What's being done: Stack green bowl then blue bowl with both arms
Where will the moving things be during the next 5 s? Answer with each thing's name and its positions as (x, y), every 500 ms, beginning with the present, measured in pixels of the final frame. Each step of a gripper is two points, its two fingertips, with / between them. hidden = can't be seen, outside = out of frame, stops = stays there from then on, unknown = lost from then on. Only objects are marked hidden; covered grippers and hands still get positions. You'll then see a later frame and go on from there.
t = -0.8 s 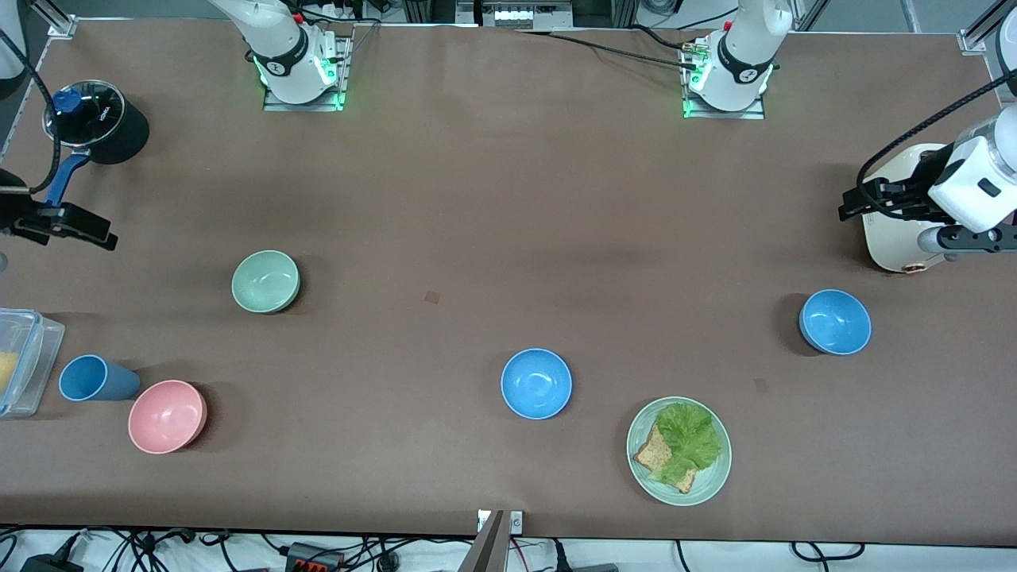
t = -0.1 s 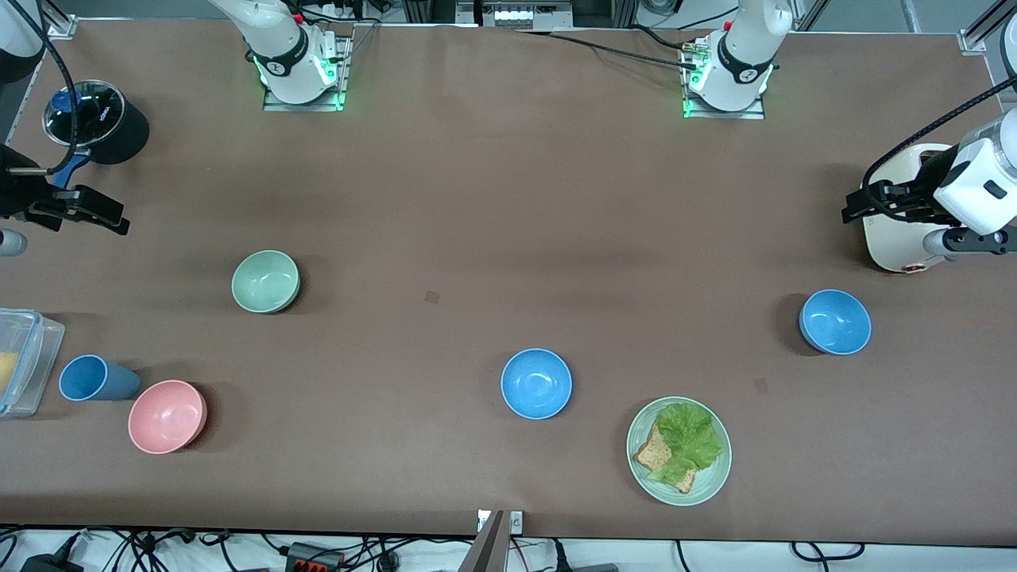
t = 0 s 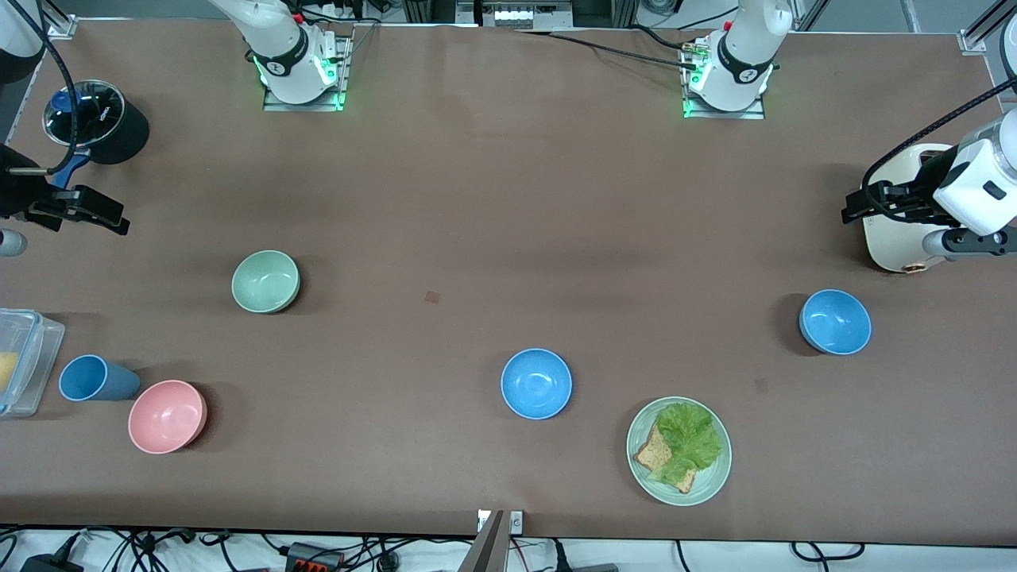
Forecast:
green bowl: (265, 281) (265, 281) (265, 281) (266, 281) (267, 281) (274, 280) (309, 273) (410, 255) (468, 252) (496, 253) (496, 253)
blue bowl: (834, 321) (834, 321) (834, 321) (834, 321) (834, 321) (834, 321) (834, 321) (834, 321) (834, 321) (828, 317) (803, 304)
robot's left gripper: (845, 218)/(903, 218) (843, 225)/(899, 224) (841, 227)/(897, 226) (839, 229)/(895, 227) (845, 259)/(897, 261) (856, 296)/(904, 305) (848, 313)/(892, 321) (850, 318)/(892, 328) (852, 325)/(875, 333) (857, 326)/(859, 327) (833, 318)/(834, 319)
robot's right gripper: (62, 226)/(124, 229) (74, 231)/(134, 234) (156, 283)/(206, 284) (193, 293)/(237, 294) (215, 281)/(250, 281) (240, 280)/(244, 280) (266, 275)/(268, 275) (381, 260)/(384, 259) (440, 250)/(442, 250) (462, 251)/(467, 251) (405, 271)/(442, 274)

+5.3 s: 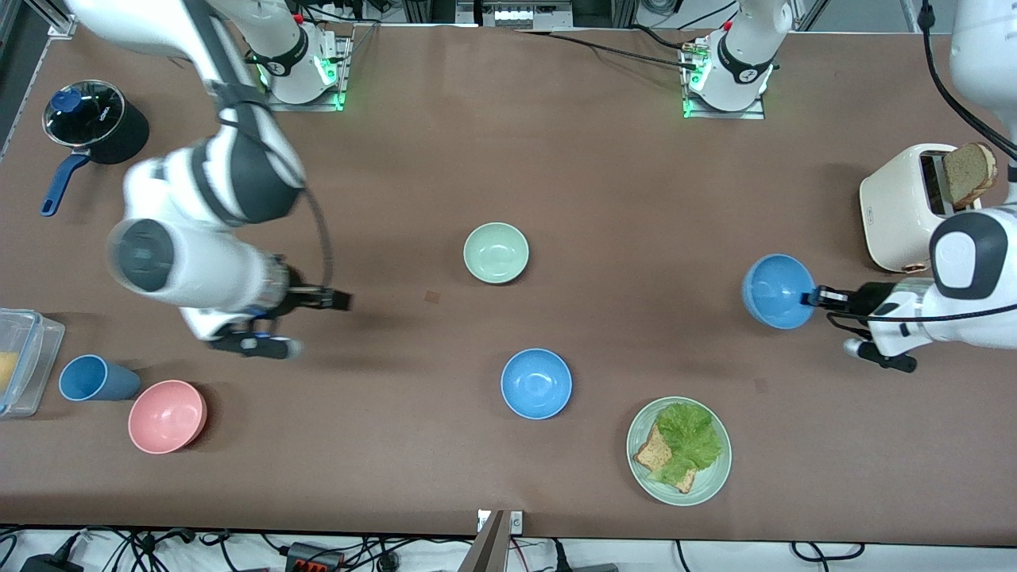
blue bowl: (779, 291) (658, 281) (550, 267) (516, 257) (503, 254) stops
robot's left gripper: (801, 299)/(803, 300) (682, 279)/(684, 278) (563, 255)/(565, 255) (536, 246)/(537, 246) (527, 242)/(529, 241) (524, 241)/(525, 241) (521, 240)/(524, 238) (522, 250)/(532, 244) (551, 265)/(563, 258) (640, 287)/(656, 282) (735, 302)/(752, 303)
robot's right gripper: (296, 297)/(344, 304) (187, 298)/(236, 309) (92, 281)/(146, 289) (45, 262)/(105, 267) (38, 254)/(101, 258) (59, 236)/(120, 240) (68, 222)/(128, 227) stops

